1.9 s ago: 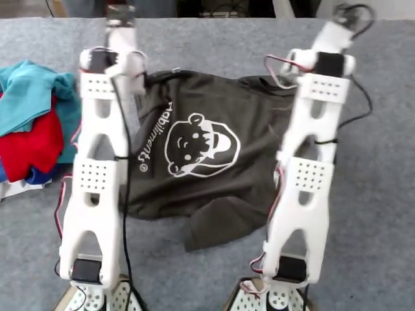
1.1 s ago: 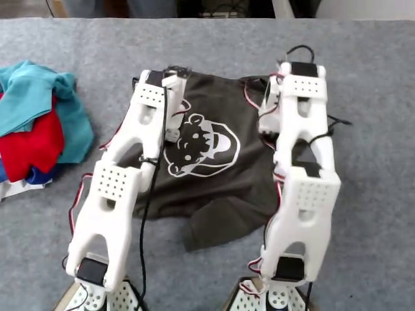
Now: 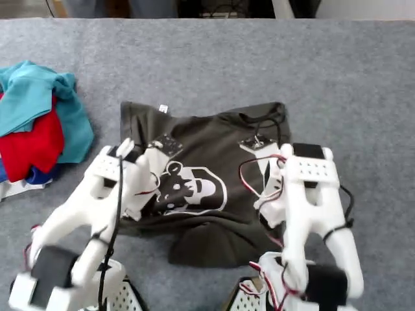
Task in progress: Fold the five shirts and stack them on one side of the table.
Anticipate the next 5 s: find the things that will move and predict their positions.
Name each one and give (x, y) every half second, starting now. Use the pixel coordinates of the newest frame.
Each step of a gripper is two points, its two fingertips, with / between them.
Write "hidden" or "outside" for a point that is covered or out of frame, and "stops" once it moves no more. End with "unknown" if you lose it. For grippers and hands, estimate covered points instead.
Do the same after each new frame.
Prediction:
left gripper: (138, 209)/(142, 211) (136, 195)/(140, 196) (134, 181)/(138, 181) (132, 185)/(135, 186) (131, 186)/(135, 187) (131, 186)/(135, 187) (131, 186)/(135, 187) (131, 186)/(135, 187) (127, 181)/(132, 181) (115, 149)/(121, 148) (106, 110)/(114, 107)
right gripper: (269, 226)/(274, 227) (271, 181)/(276, 182) (273, 136)/(278, 136) (260, 119)/(265, 119) (265, 95)/(269, 96) (272, 82)/(276, 82) (267, 109)/(272, 109) (259, 104)/(263, 104) (270, 79)/(275, 79) (284, 91)/(293, 92) (285, 101)/(298, 103)

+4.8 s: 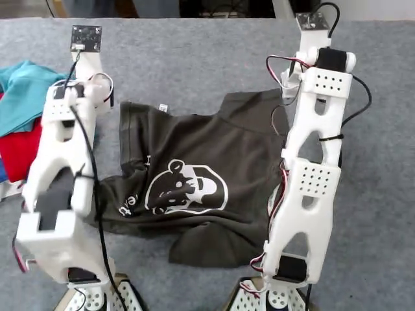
dark olive printed T-shirt: (206, 177) (206, 177) (206, 177) (206, 176) (214, 177) (223, 176) (229, 176) stops
left gripper: (106, 113)/(112, 110) (107, 107)/(118, 103) (108, 103)/(121, 99) (108, 103)/(121, 98) (107, 100)/(121, 95) (122, 97)/(137, 93) (146, 99)/(162, 94) (146, 102)/(162, 96) (146, 105)/(162, 99) (147, 104)/(162, 97) (154, 106)/(168, 100)
right gripper: (289, 101)/(301, 104) (280, 101)/(294, 103) (274, 102)/(287, 104) (276, 104)/(283, 105) (299, 107)/(304, 108) (323, 112)/(327, 113) (333, 115)/(338, 116) stops

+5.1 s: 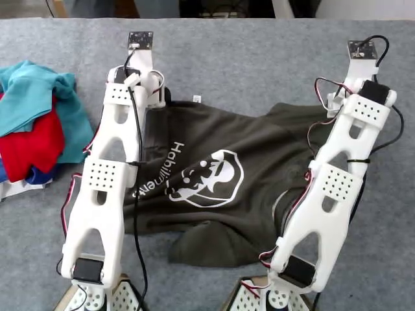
dark olive printed T-shirt: (229, 176) (229, 176) (226, 174) (236, 131) (228, 73) (244, 171) (261, 165) (234, 135) (214, 139) (216, 143) (219, 149)
left gripper: (155, 107)/(170, 102) (167, 106)/(172, 104) (163, 103)/(168, 102) (145, 57)/(150, 57) (40, 14)/(47, 16) (17, 98)/(24, 99) (58, 88)/(67, 90) (108, 36)/(115, 38) (125, 57)/(131, 58) (125, 106)/(131, 107) (123, 133)/(129, 135)
right gripper: (333, 115)/(338, 116) (333, 115)/(338, 116) (322, 96)/(327, 97) (354, 28)/(360, 30) (414, 5)/(414, 7) (414, 98)/(414, 100) (414, 59)/(414, 61) (379, 26)/(384, 28) (331, 54)/(336, 56) (290, 113)/(295, 114) (277, 162)/(282, 164)

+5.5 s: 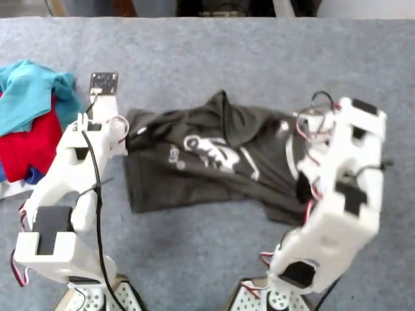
dark olive printed T-shirt: (225, 162) (229, 178) (230, 183) (231, 185) (233, 182) (234, 180) (235, 178) stops
left gripper: (123, 144)/(128, 146) (121, 150)/(126, 151) (121, 157)/(127, 157) (122, 159)/(127, 160) stops
right gripper: (301, 198)/(305, 200) (311, 225)/(316, 228) (289, 212)/(294, 213) (258, 184)/(264, 183) (260, 135)/(265, 134) (276, 125)/(282, 125) (276, 122)/(281, 123) (268, 102)/(273, 102) (263, 102)/(272, 101) (257, 102)/(272, 100) (254, 101)/(269, 98)

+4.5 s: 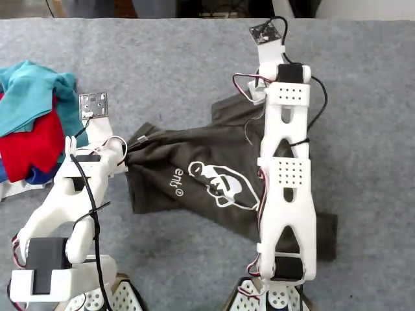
dark olive printed T-shirt: (237, 176) (237, 176) (237, 174) (233, 157) (229, 140) (231, 134) (256, 170) (239, 163) (264, 80) (246, 179) (247, 191)
left gripper: (123, 161)/(128, 162) (123, 161)/(128, 162) (124, 161)/(129, 162) (113, 126)/(119, 127) (103, 90)/(109, 92) (81, 73)/(87, 75) (13, 130)/(14, 131) (27, 97)/(37, 97) (39, 48)/(48, 49) (0, 135)/(0, 136) (0, 149)/(0, 150)
right gripper: (257, 102)/(272, 100) (254, 101)/(269, 98) (258, 98)/(263, 97) (272, 68)/(277, 68) (286, 39)/(292, 39) (314, 28)/(320, 29) (398, 92)/(399, 94) (403, 11)/(412, 14) (396, 0)/(405, 0) (414, 71)/(414, 74) (414, 91)/(414, 94)

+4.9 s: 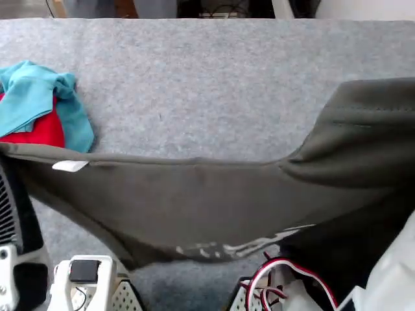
dark olive printed T-shirt: (247, 192) (246, 189) (259, 140) (241, 117) (235, 129) (235, 147) (237, 161) (238, 170) (237, 172) (236, 174) (235, 175)
left gripper: (0, 148)/(0, 149) (0, 152)/(0, 153) (51, 77)/(59, 77) (92, 35)/(100, 37) (114, 61)/(120, 63) (129, 103)/(134, 104) (129, 153)/(135, 154) (130, 187)/(135, 189) (130, 196)/(135, 197) (129, 197)/(139, 198) (125, 195)/(142, 195)
right gripper: (414, 93)/(414, 95) (414, 85)/(414, 87) (414, 25)/(414, 28) (367, 2)/(372, 4) (339, 29)/(345, 30) (323, 71)/(329, 73) (323, 142)/(328, 144) (320, 194)/(325, 197) (318, 214)/(323, 218) (320, 222)/(328, 228) (318, 220)/(329, 229)

